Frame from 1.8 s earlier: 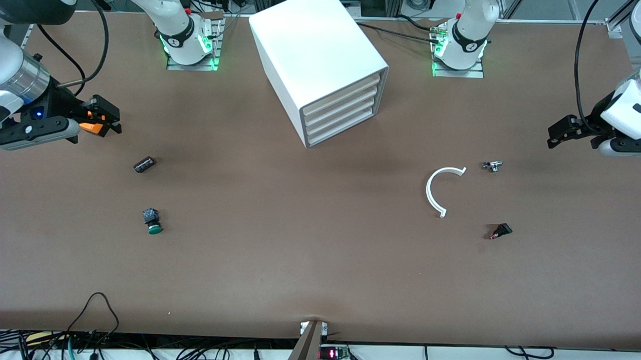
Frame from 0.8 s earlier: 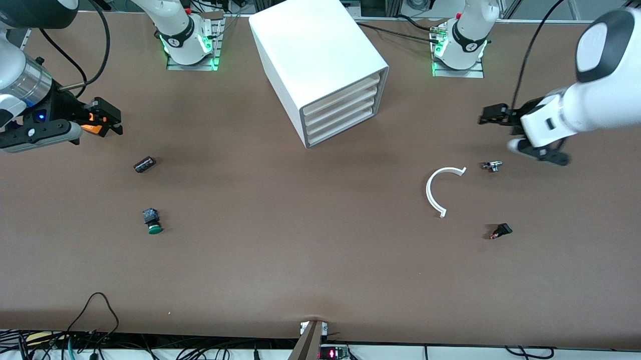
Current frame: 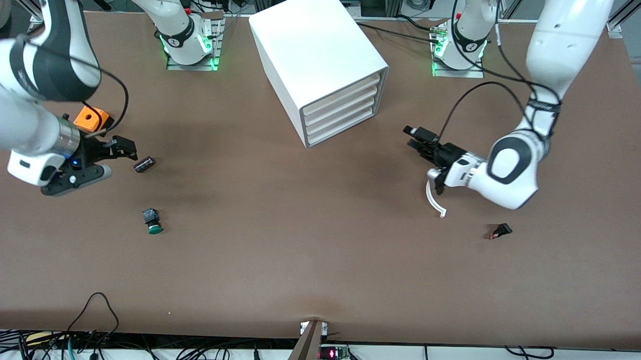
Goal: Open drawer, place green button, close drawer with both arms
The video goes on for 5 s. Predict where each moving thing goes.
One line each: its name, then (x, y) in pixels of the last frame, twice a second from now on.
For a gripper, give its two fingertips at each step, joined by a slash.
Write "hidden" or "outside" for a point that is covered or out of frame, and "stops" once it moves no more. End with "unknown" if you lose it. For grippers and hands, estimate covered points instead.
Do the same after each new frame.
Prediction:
green push button: (152, 221) (152, 221) (152, 221) (152, 221) (152, 222) (149, 224) (176, 214) (209, 203) (241, 191) (282, 178) (319, 164)
white drawer: (333, 111) (333, 111) (333, 111) (333, 111) (333, 111) (333, 112) (339, 119) (345, 126) (350, 134) stops
robot's left gripper: (406, 129)/(410, 142) (366, 121)/(368, 131) (347, 116)/(348, 124) (336, 110)/(337, 116) (336, 112)/(337, 114) (339, 117)/(339, 119) (347, 132)/(347, 134) (351, 143)/(352, 144) (355, 150)/(357, 153) (365, 155)/(374, 157) (403, 162)/(418, 167)
robot's right gripper: (100, 169)/(133, 157) (120, 191)/(147, 177) (134, 212)/(158, 196) (134, 219)/(156, 204) (141, 216)/(151, 210) (140, 215)/(150, 209) (153, 210)/(164, 204) (192, 197)/(204, 192) (234, 180)/(247, 177) (277, 164)/(290, 163) (316, 147)/(329, 149)

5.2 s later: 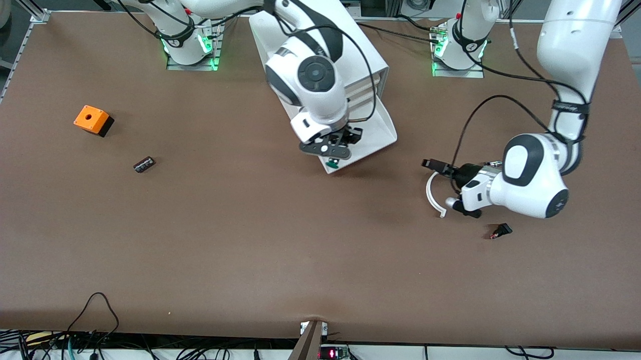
green push button: (335, 157) (346, 150) (347, 145) (346, 145) (346, 146) (346, 146) (343, 141) (327, 120) hidden hidden hidden
white drawer: (351, 134) (351, 134) (351, 134) (351, 134) (351, 134) (351, 134) (348, 130) (333, 112) stops
robot's left gripper: (422, 163)/(440, 171) (458, 178)/(482, 190) (470, 182)/(496, 199) (465, 186)/(495, 194) (423, 185)/(452, 178) (375, 184)/(400, 174) (349, 163)/(372, 154) (329, 137)/(353, 130) (325, 132)/(349, 125) (341, 153)/(367, 145) (391, 173)/(419, 169)
robot's right gripper: (334, 142)/(346, 144) (346, 137)/(357, 140) (349, 131)/(359, 136) (343, 134)/(358, 141) (322, 148)/(350, 158) (252, 166)/(286, 168) (159, 161)/(196, 150) (93, 135)/(129, 119) (84, 135)/(121, 119) (75, 135)/(113, 119) (68, 135)/(107, 120)

